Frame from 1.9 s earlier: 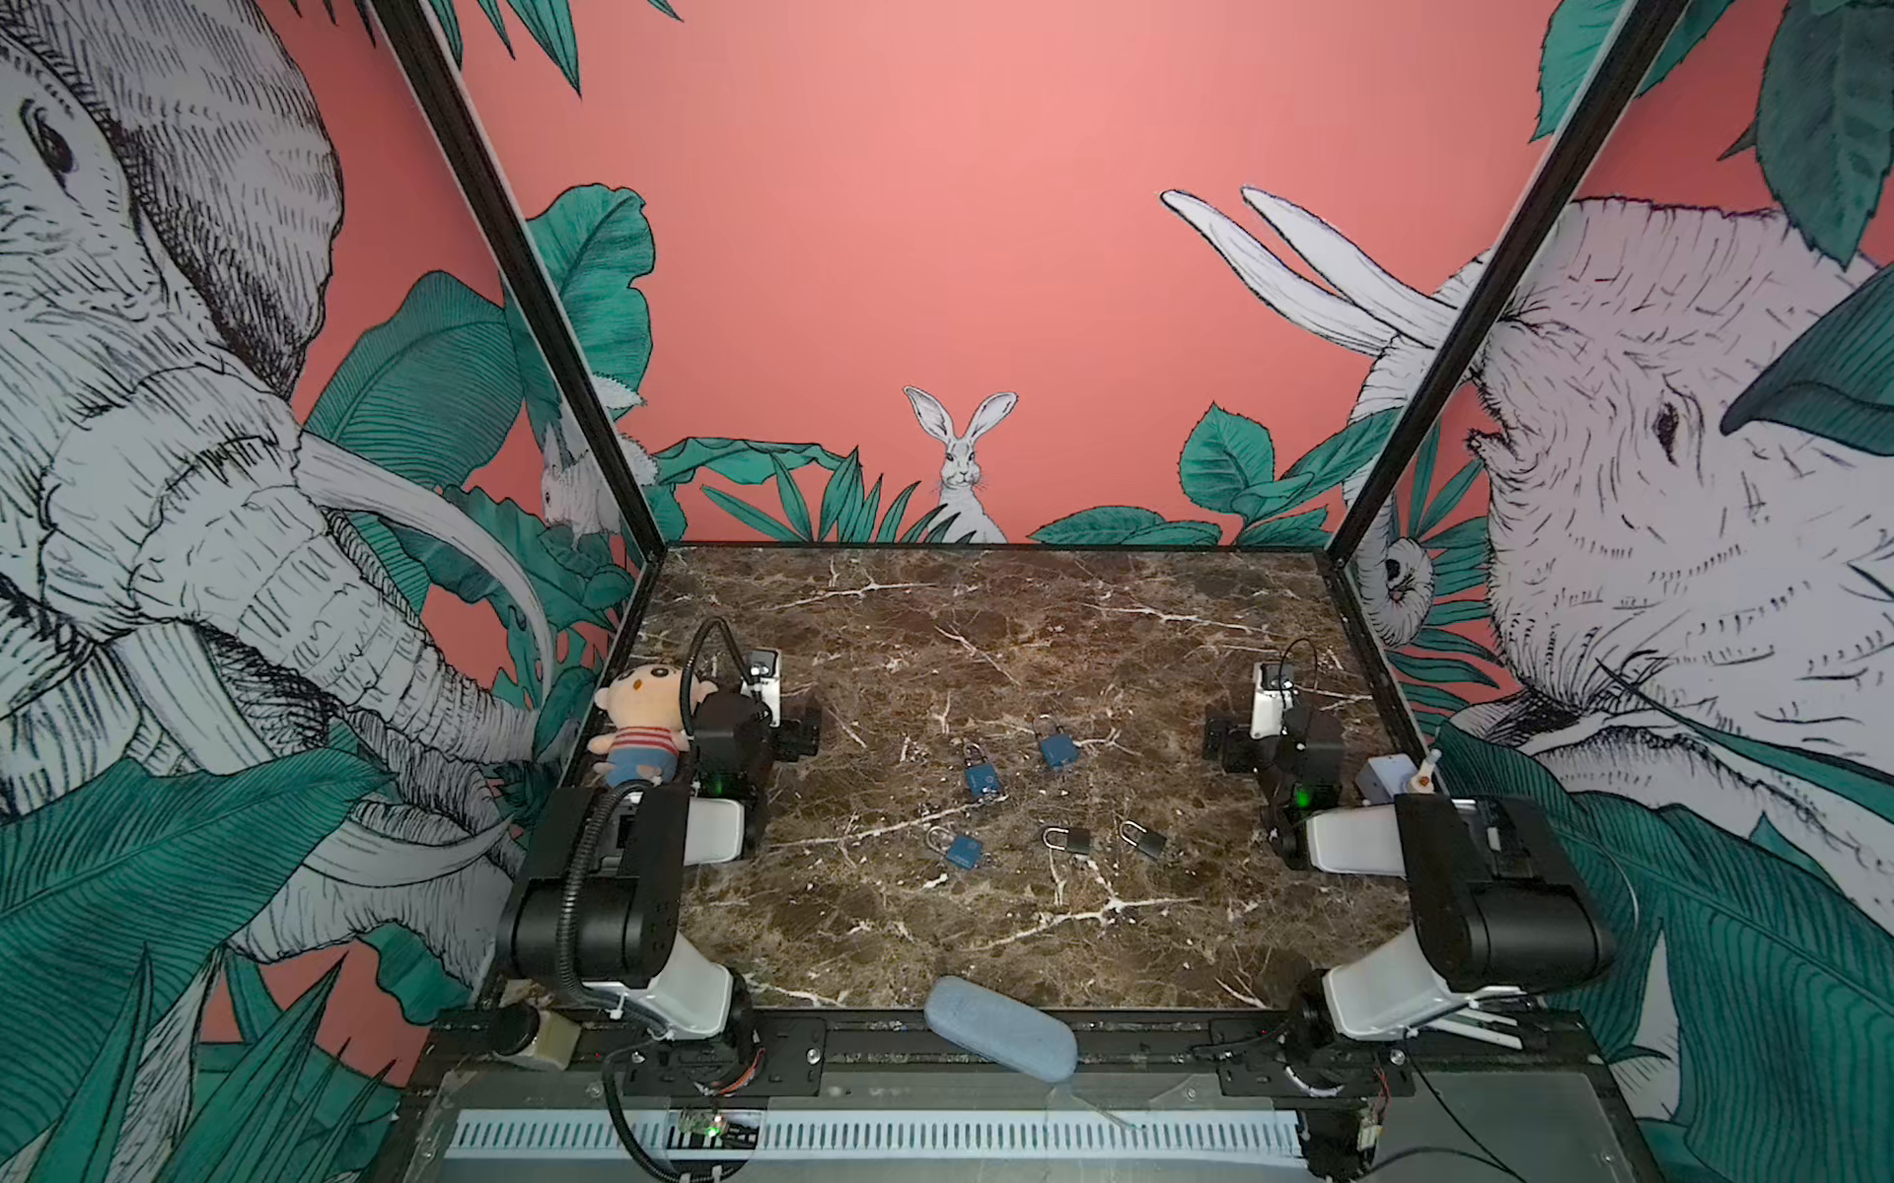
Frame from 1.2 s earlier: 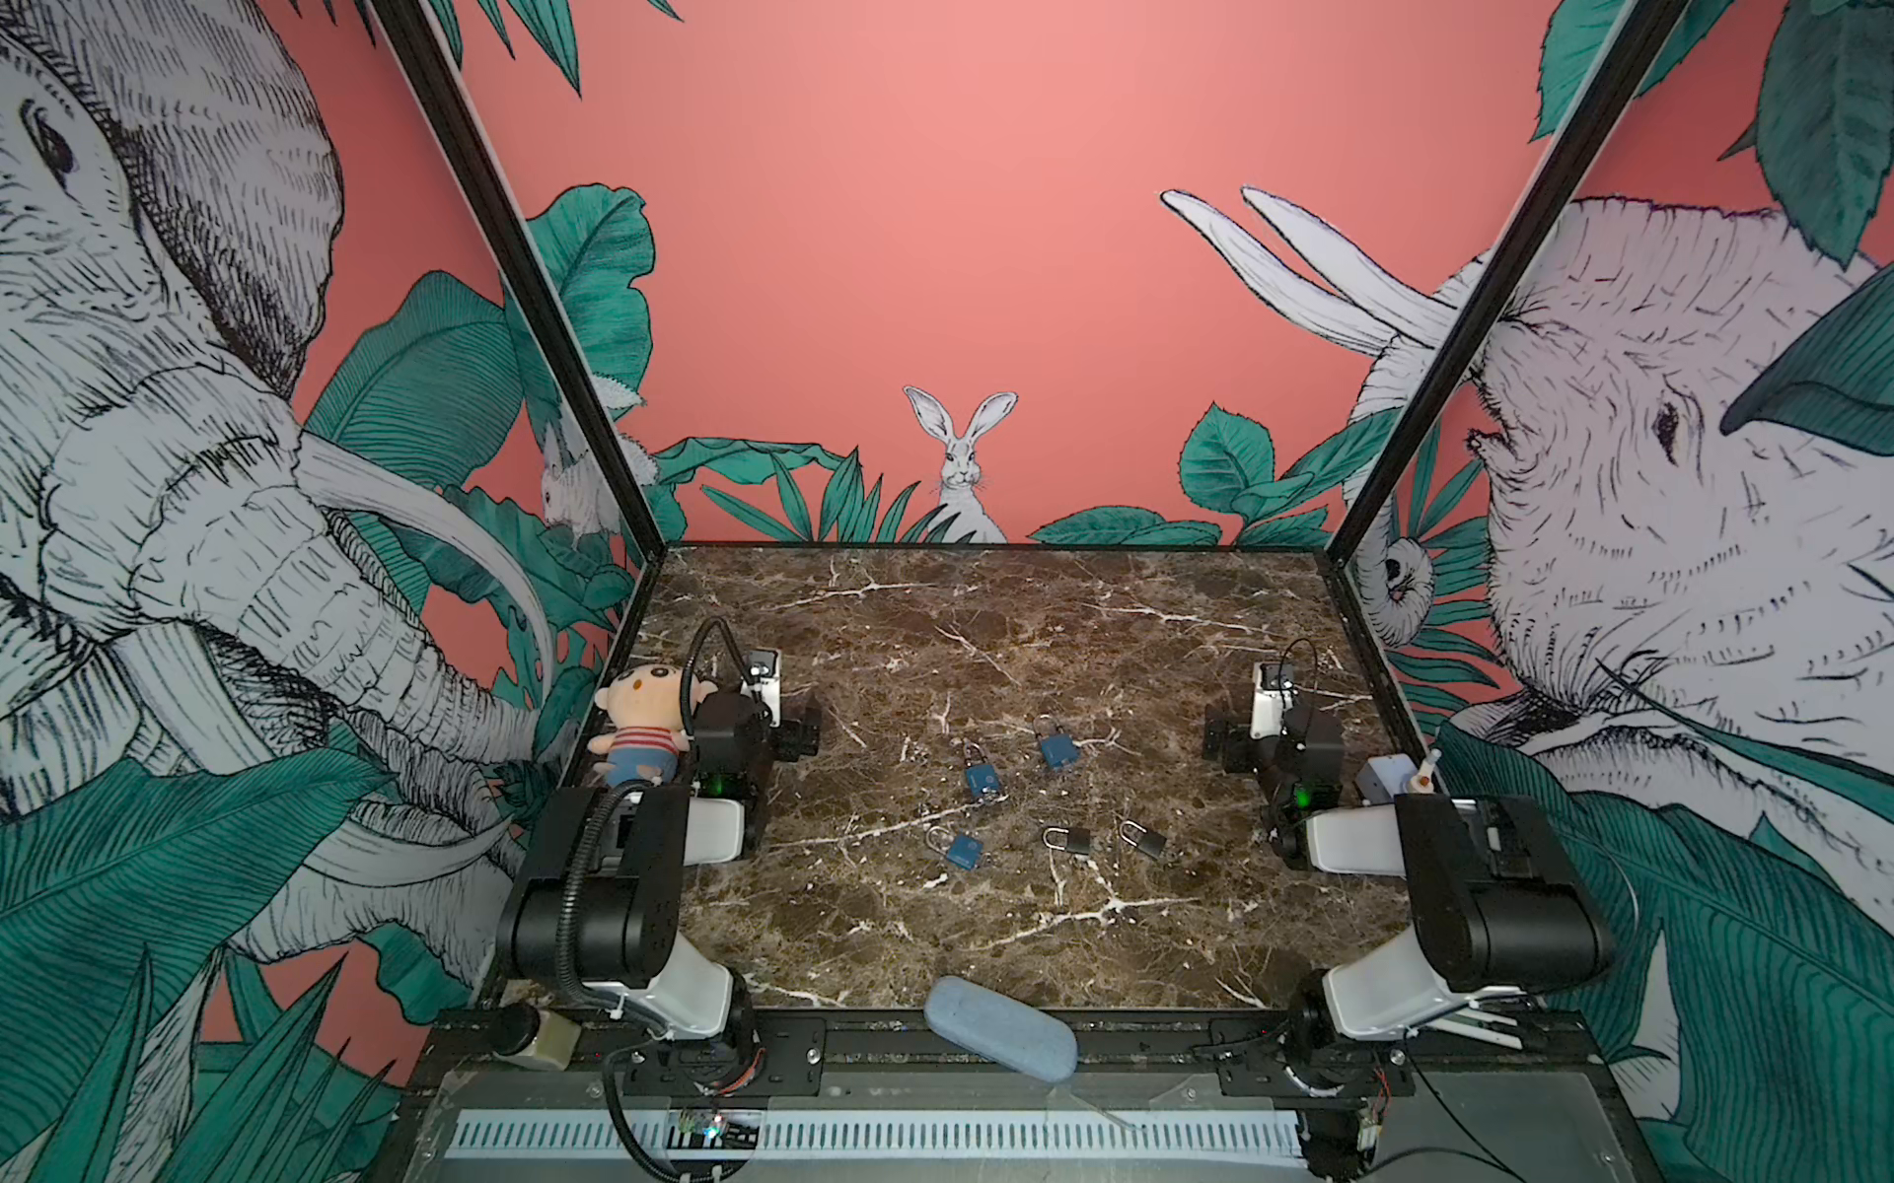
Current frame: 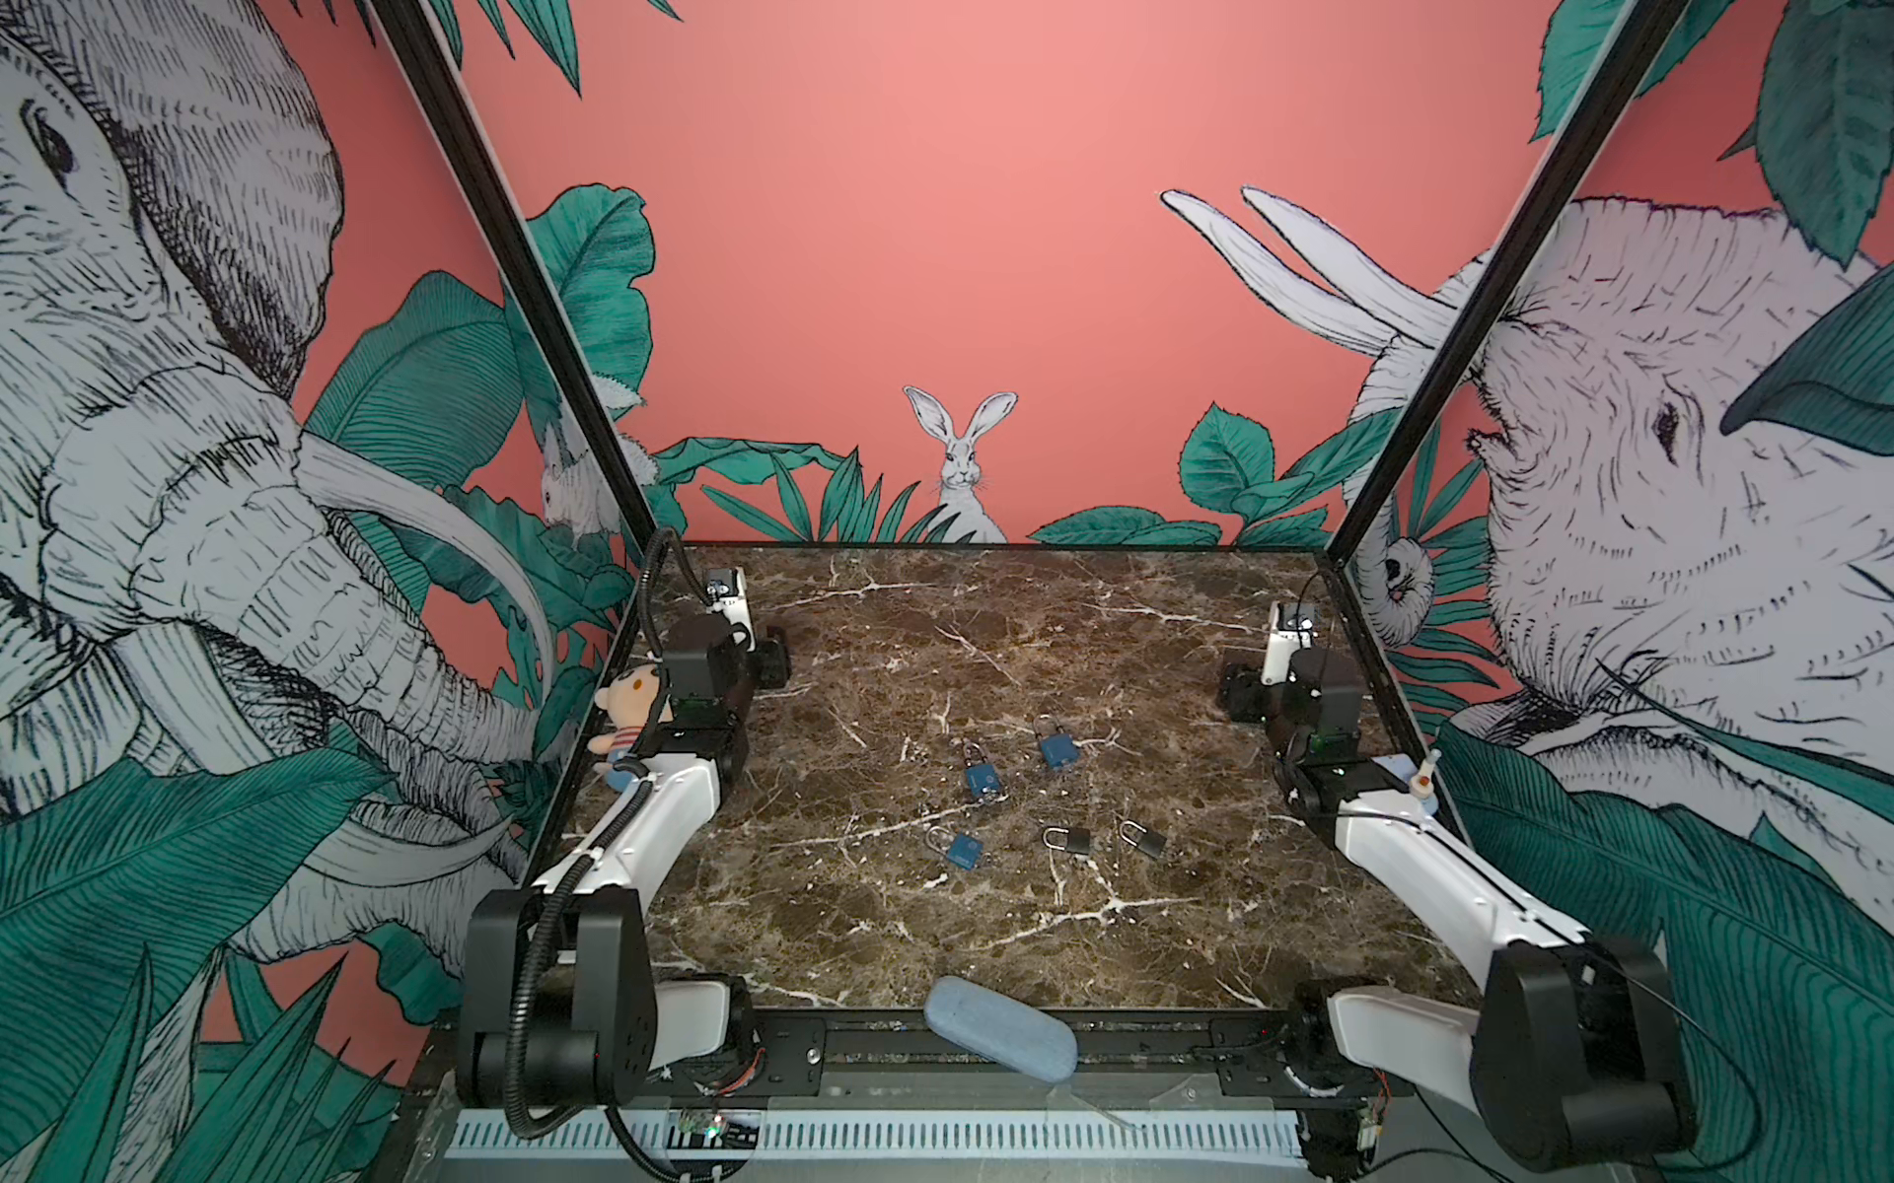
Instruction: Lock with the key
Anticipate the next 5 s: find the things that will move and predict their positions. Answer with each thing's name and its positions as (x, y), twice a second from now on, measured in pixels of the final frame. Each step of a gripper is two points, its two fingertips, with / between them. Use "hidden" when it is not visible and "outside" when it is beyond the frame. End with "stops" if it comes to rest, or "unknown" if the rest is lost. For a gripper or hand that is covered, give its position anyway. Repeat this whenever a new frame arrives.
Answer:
robot's left gripper: (731, 622)/(778, 619) (782, 662)/(823, 657) (798, 670)/(834, 664) (805, 673)/(840, 667) (808, 674)/(840, 669) (812, 675)/(841, 671) (844, 674)/(869, 672) (904, 678)/(923, 677) (968, 682)/(984, 681) (1011, 672)/(1025, 671) (1012, 679)/(1028, 677)
robot's right gripper: (1229, 654)/(1289, 657) (1121, 724)/(1168, 713) (1054, 742)/(1099, 728) (1038, 752)/(1080, 738) (1041, 752)/(1077, 740) (1046, 749)/(1070, 740) (1044, 731)/(1068, 722) (1035, 723)/(1059, 713) (1024, 718)/(1048, 707) stops

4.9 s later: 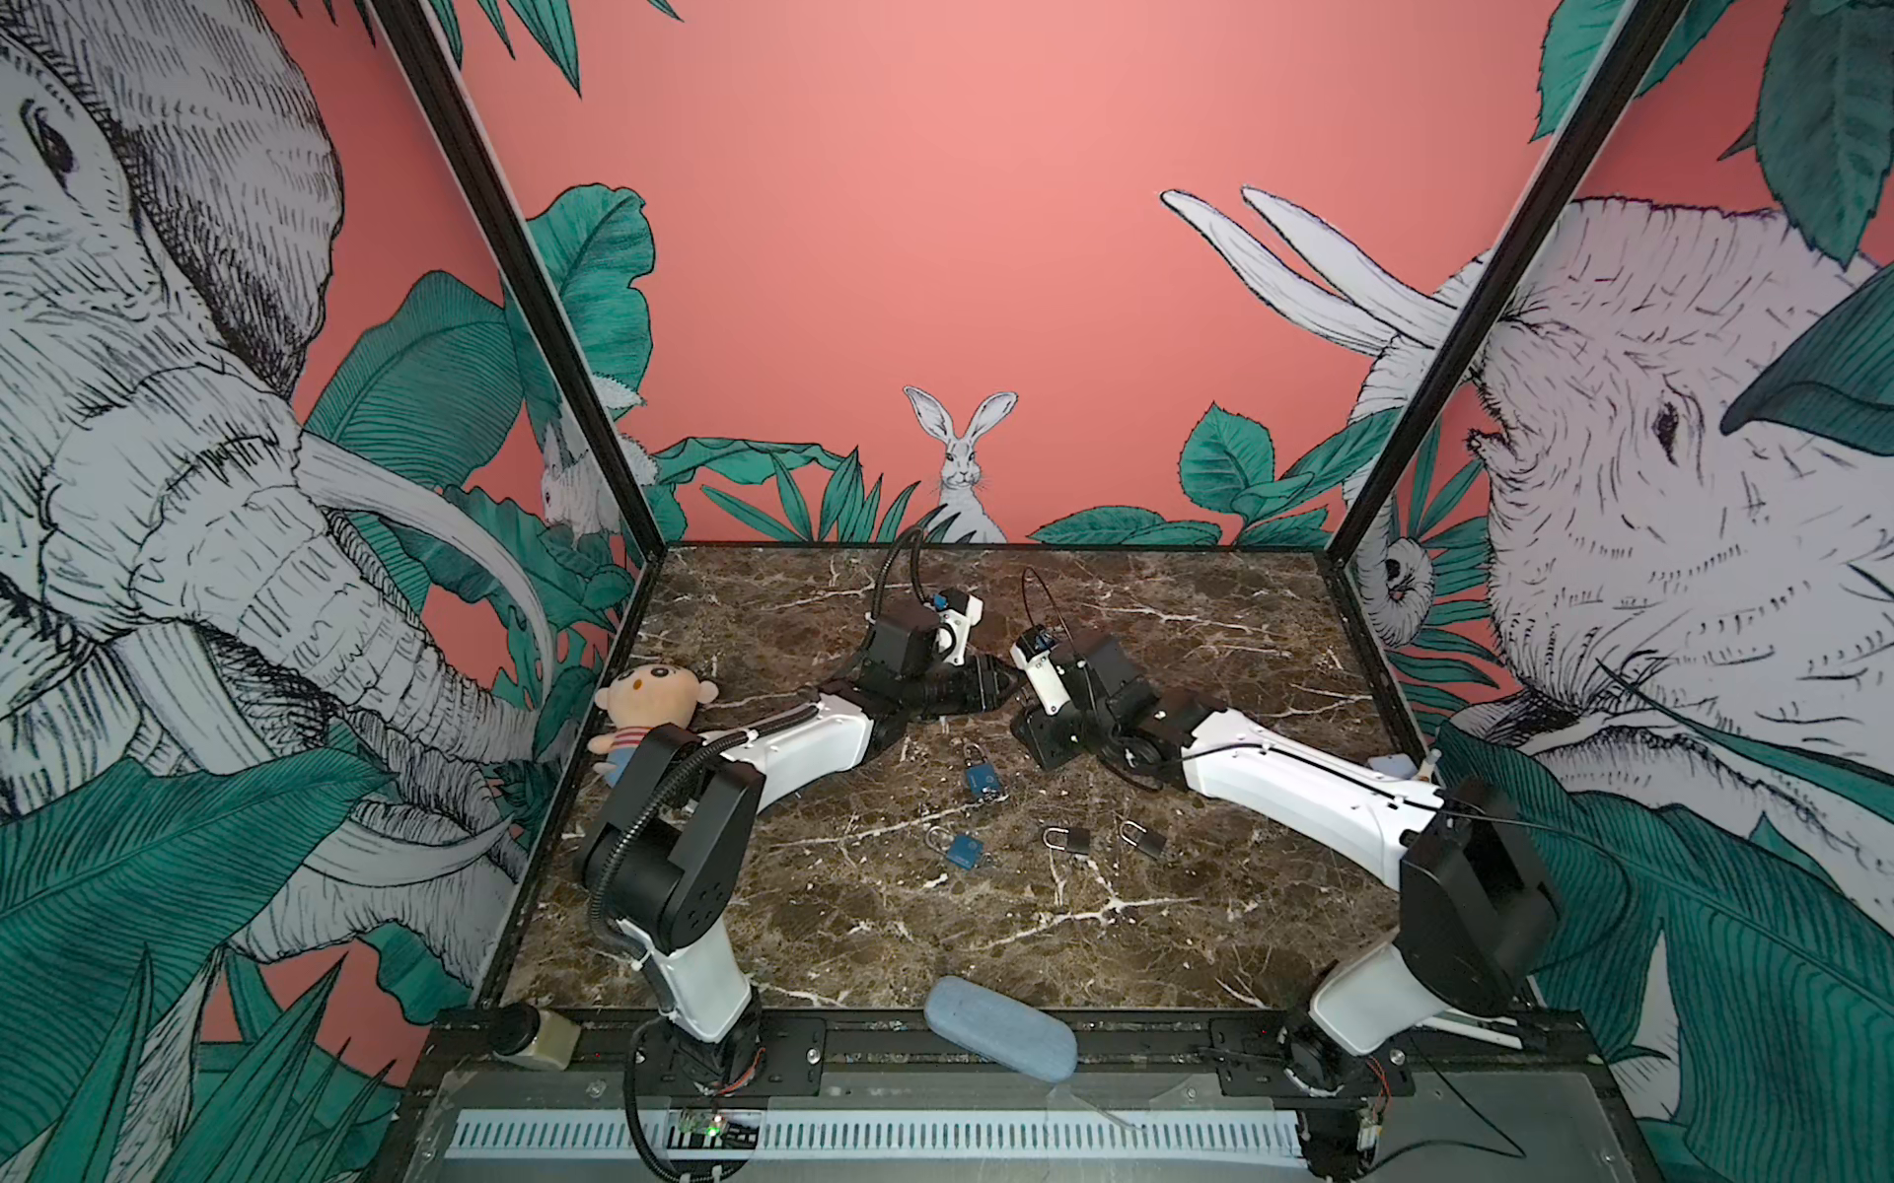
robot's left gripper: (1012, 680)/(1028, 678) (1018, 678)/(1035, 675) (1020, 683)/(1038, 679) (1020, 687)/(1038, 684) (1017, 692)/(1036, 689) (1020, 697)/(1038, 694) (1026, 699)/(1046, 694) (1032, 707)/(1050, 701) (1044, 702)/(1058, 697) stops

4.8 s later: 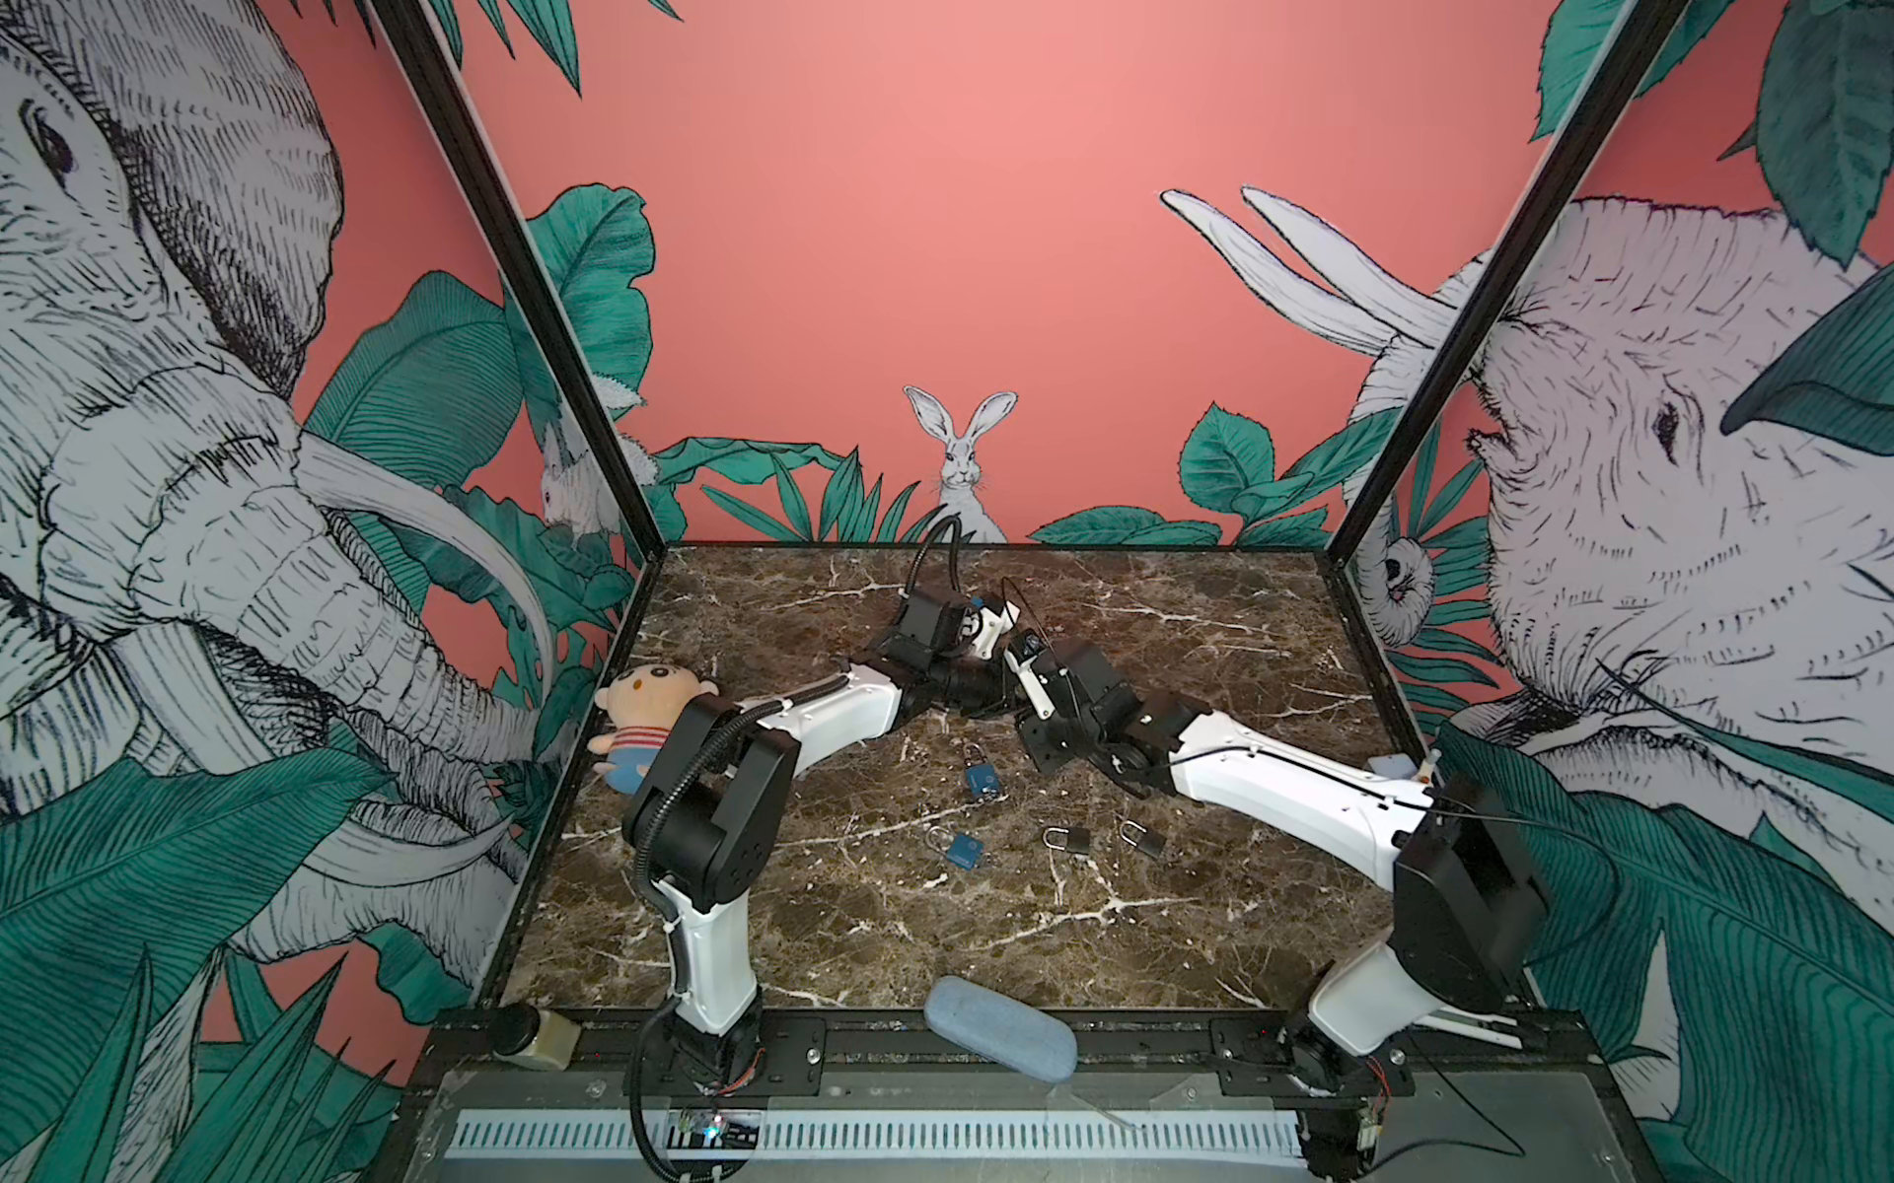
robot's left gripper: (1053, 693)/(1055, 692) (1047, 690)/(1049, 689) (1041, 680)/(1043, 679) (1043, 654)/(1045, 653) (1052, 641)/(1054, 639) (1056, 633)/(1057, 631) (1056, 631)/(1058, 629) (982, 596)/(996, 584) (997, 621)/(1011, 621) (1007, 622)/(1019, 624) (1010, 634)/(1016, 635)
robot's right gripper: (1019, 727)/(1044, 712) (1018, 731)/(1058, 707) (1073, 727)/(1111, 715) (1051, 712)/(1078, 701) (1045, 701)/(1071, 688) (1043, 669)/(1058, 661) (1046, 668)/(1053, 663) (1067, 676)/(1074, 672) (1055, 678)/(1060, 673) (1043, 681)/(1047, 676) (1037, 676)/(1042, 672)

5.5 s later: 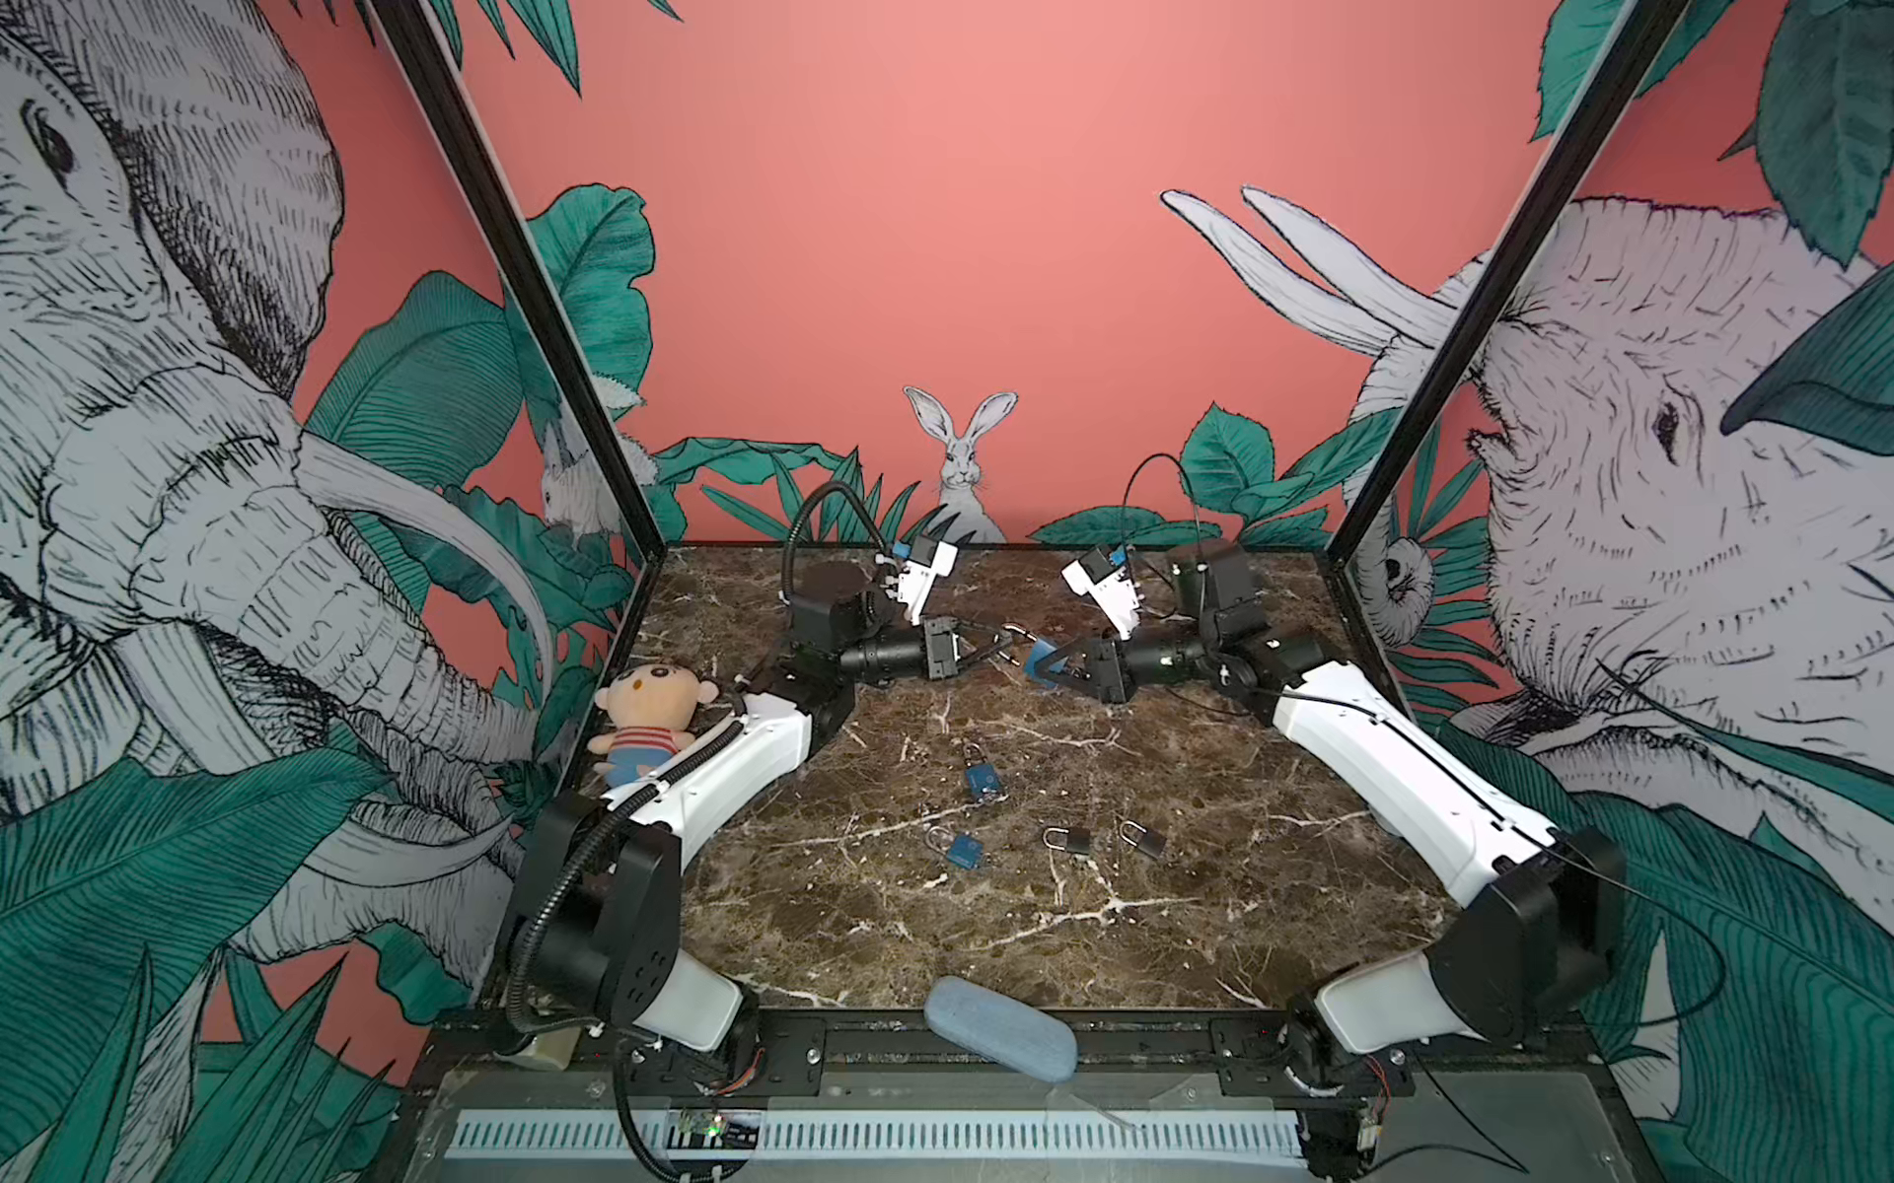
robot's left gripper: (1010, 640)/(1012, 640) (1011, 635)/(1013, 636) (1016, 636)/(1017, 636) (1019, 636)/(1021, 636) (1023, 637)/(1025, 638) (1023, 647)/(1025, 647) (1028, 654)/(1030, 654) (1025, 648)/(1028, 648) (1031, 654)/(1034, 653) (1056, 650)/(1059, 650) (1050, 641)/(1053, 641)
robot's right gripper: (1036, 669)/(1040, 665) (1036, 664)/(1039, 662) (1036, 665)/(1040, 664) (1036, 662)/(1039, 661) (1038, 660)/(1041, 659) (1037, 666)/(1041, 666) (1037, 670)/(1040, 669) (1028, 660)/(1031, 660) (1038, 671)/(1041, 671) (1039, 675)/(1051, 670) (1075, 663)/(1084, 656)

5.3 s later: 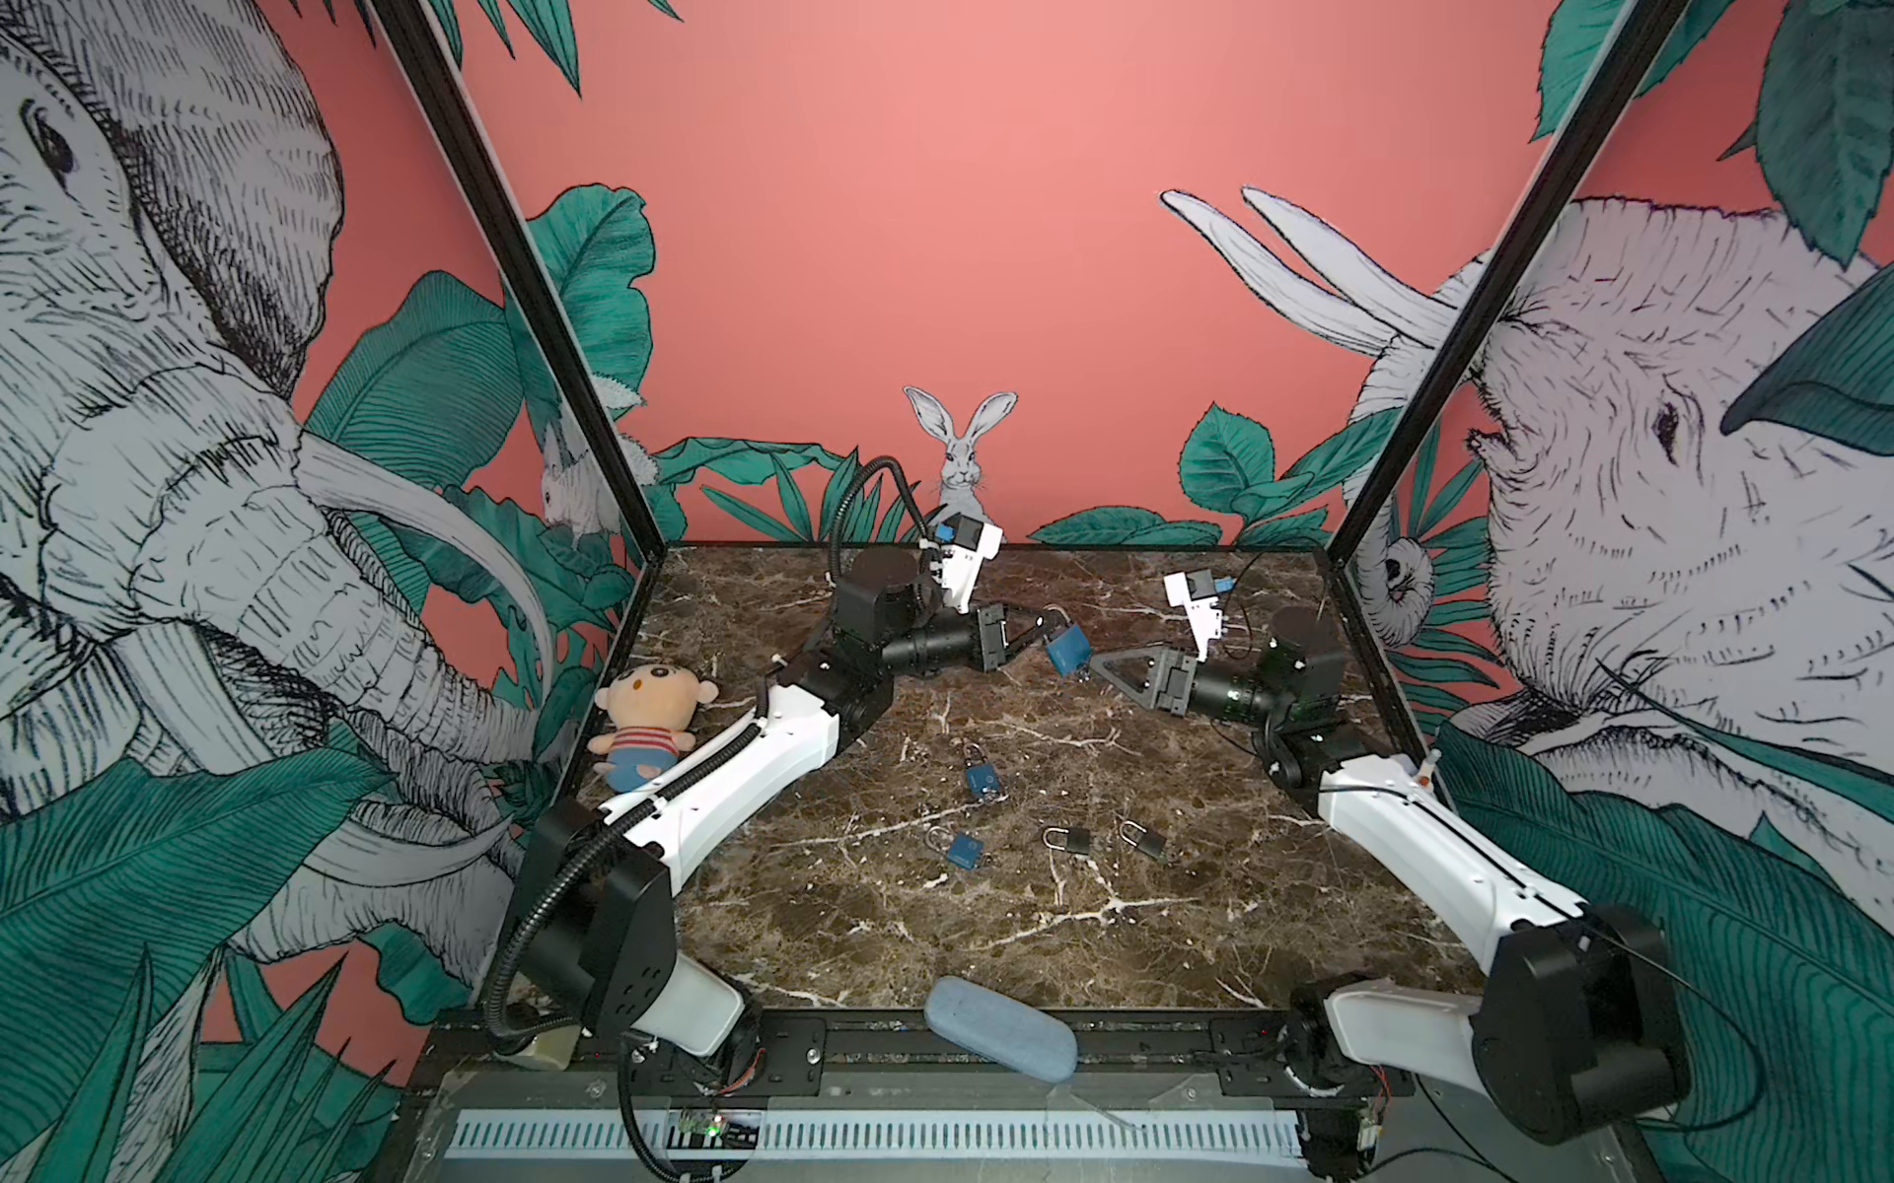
blue padlock: (1065, 642) (1069, 634) (1071, 627) (1071, 624) (1070, 625) (1069, 626) (1065, 627) (997, 553) (1027, 591) (1082, 651) (1119, 692)
small silver key: (1089, 665) (1089, 660) (1089, 655) (1089, 654) (1089, 655) (1089, 656) (1089, 657) (1089, 665) (1122, 636) (1168, 643) (1199, 654)
robot's left gripper: (1053, 620)/(1055, 620) (1060, 609)/(1062, 609) (1061, 603)/(1063, 603) (1052, 595)/(1054, 595) (1051, 595)/(1053, 594) (1047, 600)/(1048, 600) (1041, 599)/(1042, 598) (981, 538)/(983, 538) (1016, 571)/(1017, 571) (1099, 650)/(1101, 650) (1118, 667)/(1120, 666)
robot's right gripper: (1090, 663)/(1097, 660) (1088, 657)/(1090, 655) (1084, 654)/(1085, 654) (1084, 653)/(1084, 653) (1090, 654)/(1090, 654) (1092, 660)/(1092, 660) (1093, 659)/(1093, 659) (1099, 676)/(1099, 676) (1129, 645)/(1130, 645) (1190, 642)/(1191, 642) (1197, 654)/(1197, 654)

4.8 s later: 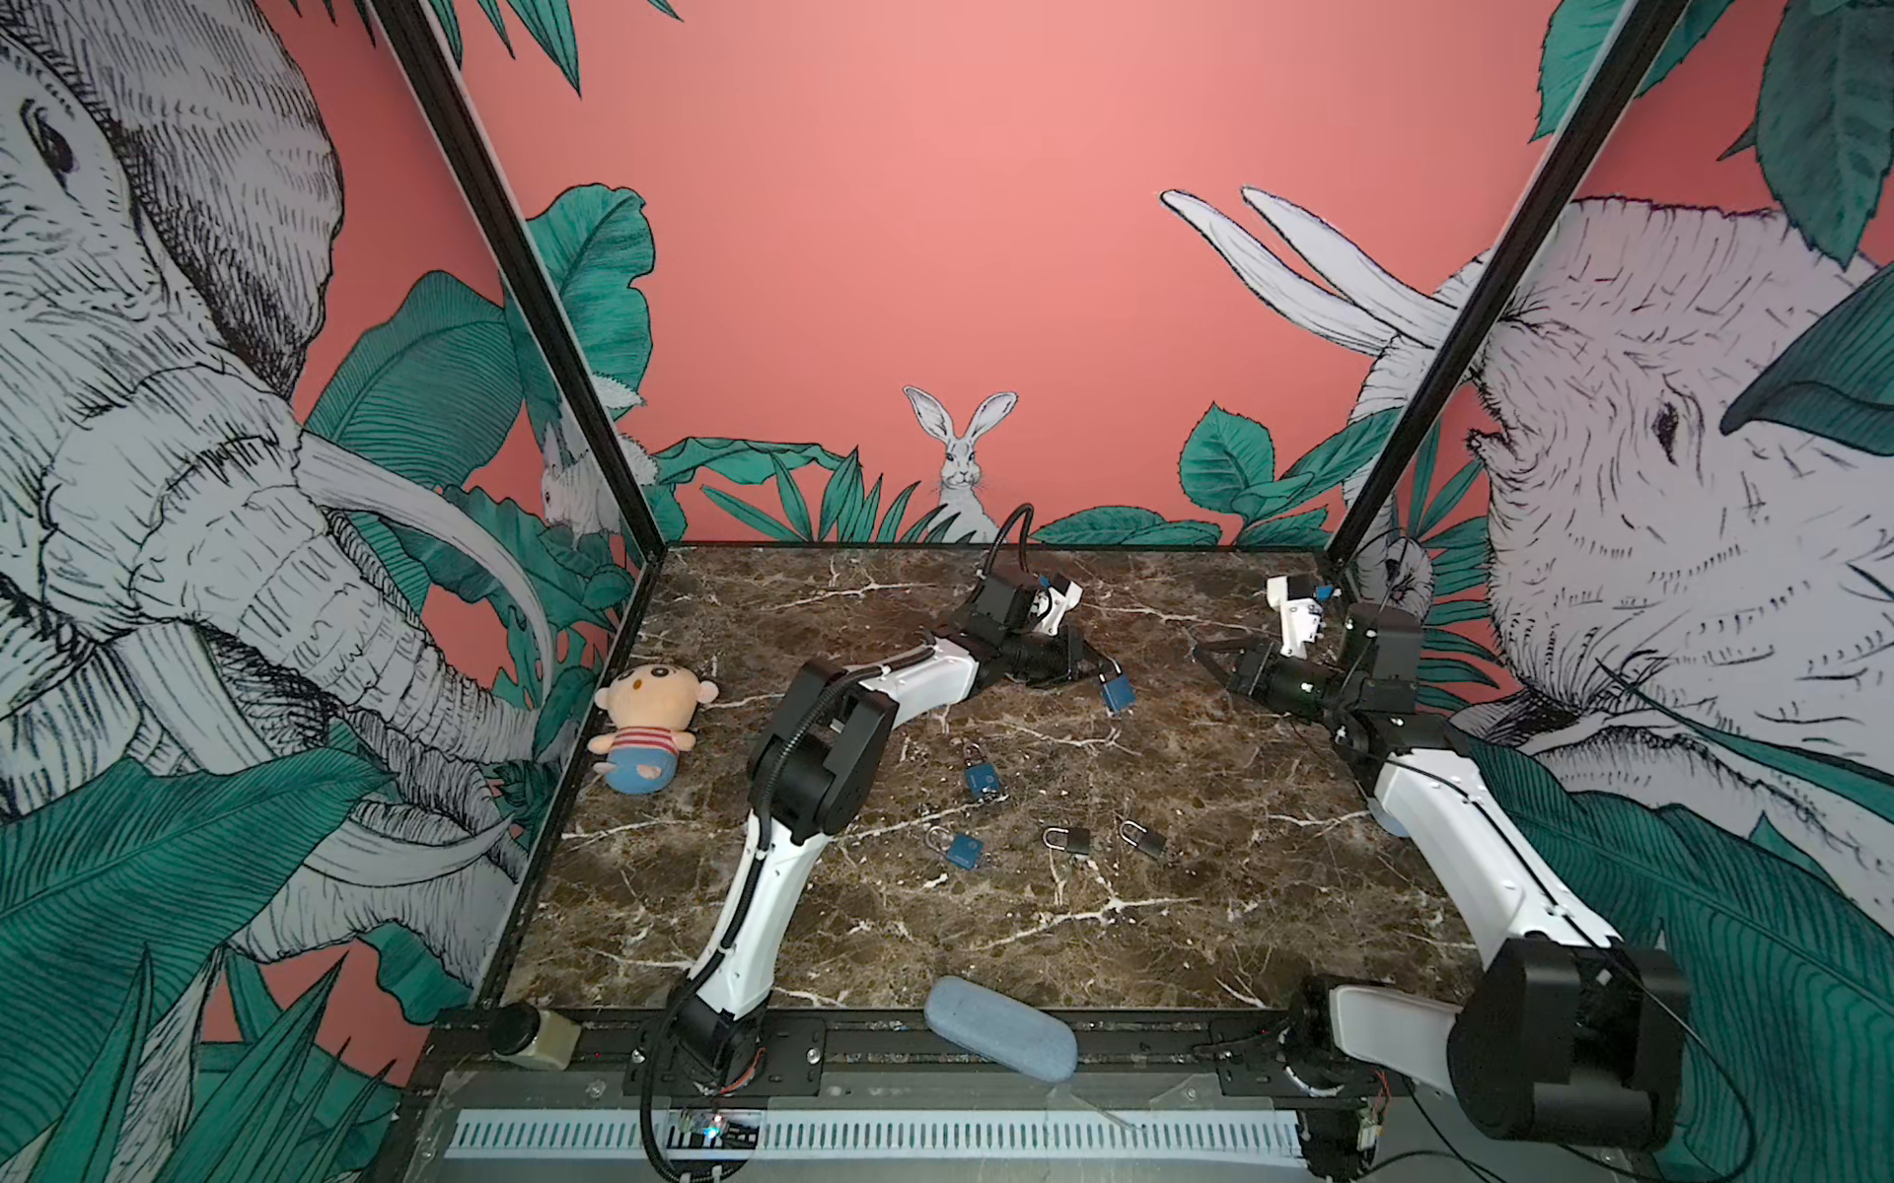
small silver key: (1195, 648) (1197, 659) (1185, 673) (1171, 687) hidden hidden hidden hidden hidden hidden hidden
robot's left gripper: (1113, 663)/(1116, 662) (1116, 678)/(1118, 677) (1106, 678)/(1118, 675) (1069, 668)/(1086, 662) (1023, 615)/(1042, 610) (1001, 644)/(1020, 640) (1000, 648)/(1019, 644) (1000, 650)/(1018, 646) (992, 657)/(1012, 655) stops
robot's right gripper: (1197, 651)/(1197, 651) (1195, 665)/(1195, 665) (1190, 674)/(1190, 674) (1172, 684)/(1173, 685) (1157, 692)/(1158, 692) (1137, 700)/(1138, 700) (1129, 693)/(1136, 695) (1151, 688)/(1163, 690) (1148, 788)/(1172, 786) (1133, 827)/(1162, 823) (1122, 837)/(1153, 832)

